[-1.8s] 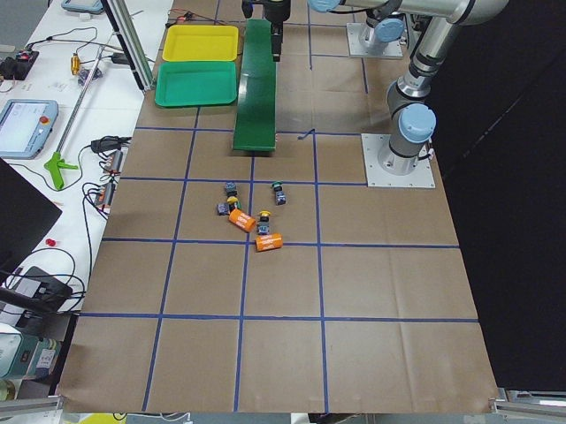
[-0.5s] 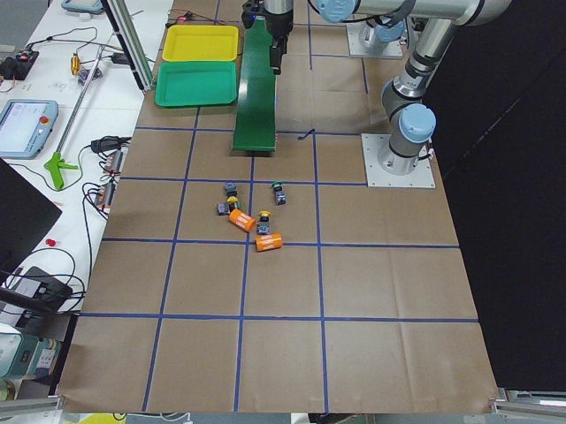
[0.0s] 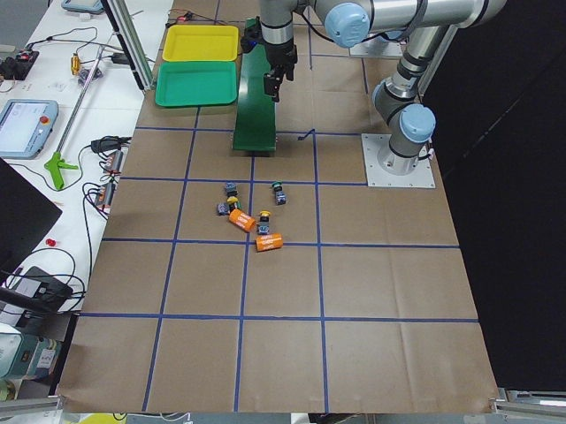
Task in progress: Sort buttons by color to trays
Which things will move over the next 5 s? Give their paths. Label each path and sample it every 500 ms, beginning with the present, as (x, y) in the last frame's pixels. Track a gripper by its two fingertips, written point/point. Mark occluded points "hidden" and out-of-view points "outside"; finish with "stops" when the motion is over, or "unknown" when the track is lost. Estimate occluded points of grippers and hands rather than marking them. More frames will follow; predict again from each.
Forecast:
green push button: (279, 193) (279, 193) (279, 193) (279, 193) (279, 193) (279, 193) (279, 193) (274, 186) (266, 177) (261, 163) (256, 146)
robot's left gripper: (276, 101)/(289, 81) (264, 137)/(285, 121) (253, 161)/(277, 149) (250, 177)/(275, 168) (257, 188)/(281, 181) (261, 195)/(285, 188) (267, 199)/(290, 193) (275, 202)/(286, 199) (268, 194)/(277, 192) (250, 157)/(259, 156) (250, 133)/(258, 133)

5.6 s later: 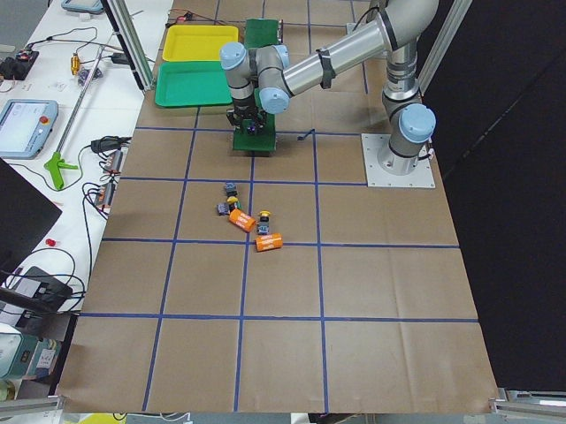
green push button: (251, 125) (253, 115) (255, 105) (256, 96) (256, 89) (256, 84) hidden hidden hidden hidden (259, 42)
yellow push button: (231, 193) (231, 193) (231, 193) (231, 192) (230, 191) (232, 178) (238, 146) (247, 125) (252, 124) (254, 120) (255, 111)
robot's left gripper: (244, 133)/(259, 132) (232, 151)/(257, 146) (224, 179)/(248, 174) (221, 192)/(245, 190) (227, 194)/(240, 193) (227, 185)/(238, 184) (232, 148)/(244, 148) (244, 126)/(255, 127) (248, 123)/(259, 124) (247, 124)/(263, 125) (238, 144)/(262, 142)
robot's right gripper: outside outside outside outside outside outside (282, 7)/(262, 2) (276, 28)/(256, 23) (273, 46)/(254, 41) (273, 51)/(254, 47) (268, 43)/(250, 41)

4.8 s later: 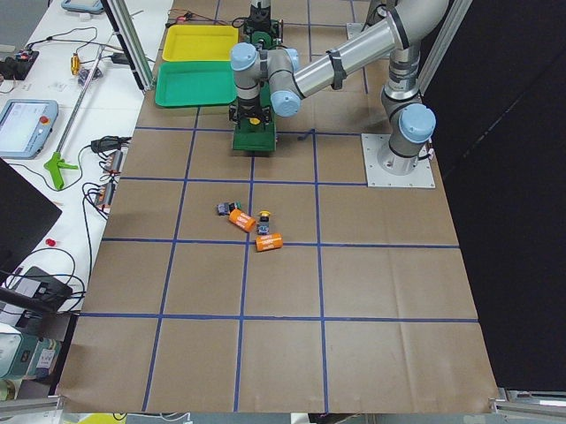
green push button: (260, 45) (259, 38) (257, 31) (252, 25) (229, 26) (211, 42) (208, 71) (213, 84) stops
yellow push button: (255, 116) (255, 107) (256, 98) (257, 89) (257, 81) (258, 73) (259, 65) (259, 58) (260, 50) (260, 42) (260, 35)
orange cylinder: (241, 220) (241, 220) (241, 220) (241, 220) (240, 223) (240, 222) (241, 205) (242, 171) (245, 150) (247, 128) (251, 118)
robot's left gripper: (241, 129)/(264, 130) (236, 160)/(260, 156) (232, 190)/(256, 181) (228, 213)/(250, 200) (227, 227)/(247, 214) (235, 230)/(246, 222) (235, 211)/(247, 205) (233, 168)/(247, 164) (235, 135)/(248, 134) (242, 128)/(254, 128) (244, 127)/(259, 127)
robot's right gripper: (271, 47)/(252, 45) (266, 40)/(250, 39) (263, 35)/(254, 35) (259, 24)/(252, 23) (239, 14)/(232, 12) (211, 48)/(204, 46) (212, 71)/(204, 69) (220, 53)/(200, 50) (245, 26)/(225, 26) (269, 29)/(250, 29) (268, 35)/(250, 35)

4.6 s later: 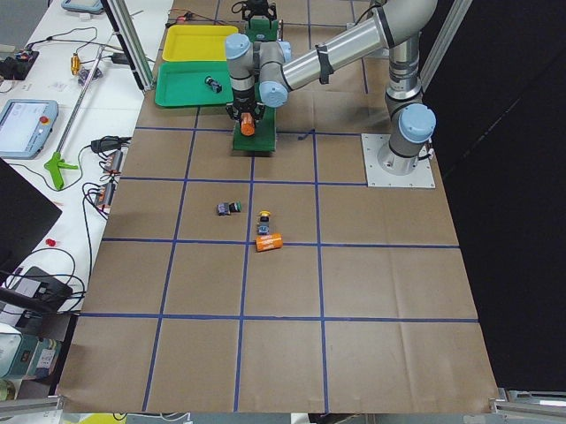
yellow push button: (260, 41) (260, 34) (260, 26) (259, 15) (238, 4) (227, 16) (219, 35) (213, 48) stops
orange cylinder: (248, 125) (251, 117) (255, 110) hidden (259, 91) (259, 85) (260, 78) (260, 70) (261, 63) (261, 55) (261, 48)
green push button: (229, 208) (229, 208) (229, 208) (229, 208) (229, 208) (229, 208) (228, 207) (228, 204) (229, 195) (233, 181) (241, 157)
robot's left gripper: (243, 127)/(255, 127) (243, 126)/(261, 126) (233, 134)/(256, 132) (226, 160)/(250, 160) (222, 182)/(245, 189) (214, 203)/(235, 213) (216, 203)/(235, 213) (218, 200)/(234, 208) (220, 201)/(229, 205) (230, 181)/(241, 183) (239, 147)/(250, 147)
robot's right gripper: (269, 31)/(251, 30) (268, 36)/(250, 36) (266, 28)/(255, 29) (263, 17)/(255, 16) (246, 2)/(237, 0) (217, 19)/(209, 18) (216, 39)/(207, 38) (223, 30)/(204, 29) (244, 6)/(224, 5) outside outside

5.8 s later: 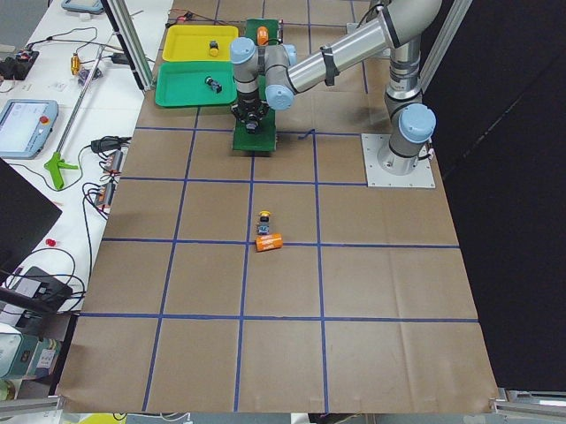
orange cylinder: (263, 36) (263, 30) (263, 24) (264, 18) (264, 16) stops
green push button: (252, 123) hidden hidden hidden hidden (256, 80) (257, 75) (257, 67) (256, 57) (255, 48) (250, 35)
yellow push button: (264, 223) (264, 223) (264, 223) (264, 223) (264, 223) (264, 223) (264, 223) (262, 216) (256, 195) (250, 173) (248, 150)
robot's left gripper: (248, 126)/(258, 125) (239, 126)/(261, 122) (233, 151)/(257, 147) (238, 176)/(262, 172) (245, 202)/(269, 199) (248, 213)/(273, 212) (252, 222)/(276, 221) (254, 228)/(270, 228) (253, 221)/(264, 221) (246, 185)/(257, 184) (243, 151)/(253, 151)
robot's right gripper: outside outside (275, 2)/(255, 1) (273, 7)/(253, 6) (272, 11)/(252, 11) (264, 34)/(244, 32) (262, 46)/(242, 44) (264, 52)/(244, 51) (269, 60)/(250, 59) (264, 57)/(253, 57) (257, 38)/(248, 37)

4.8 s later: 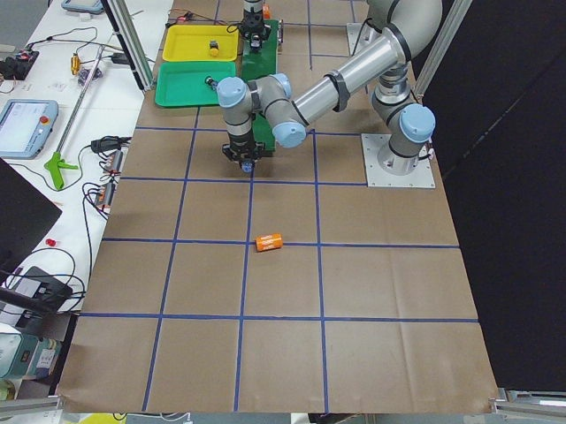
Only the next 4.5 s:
green push button: (255, 42) (245, 27) (233, 41) (220, 58) (214, 68) (217, 71) (220, 75) stops
yellow push button: (247, 162) (248, 137) (251, 129) (254, 122) (256, 114) (256, 106) (256, 97) (257, 89) (258, 80) (258, 73)
robot's left gripper: (243, 166)/(254, 165) (245, 142)/(255, 141) (247, 136)/(257, 135) (244, 135)/(262, 134) (238, 153)/(262, 149) (241, 188)/(264, 178) (239, 227)/(260, 213) (254, 247)/(264, 225) (261, 251)/(265, 231) (266, 247)/(268, 234)
robot's right gripper: (260, 48)/(251, 47) (250, 33)/(241, 31) (223, 42)/(214, 40) (217, 65)/(207, 63) (221, 70)/(206, 68) (232, 40)/(211, 37) (257, 11)/(237, 10) (274, 15)/(254, 15) (271, 26)/(251, 25) (264, 43)/(244, 41)

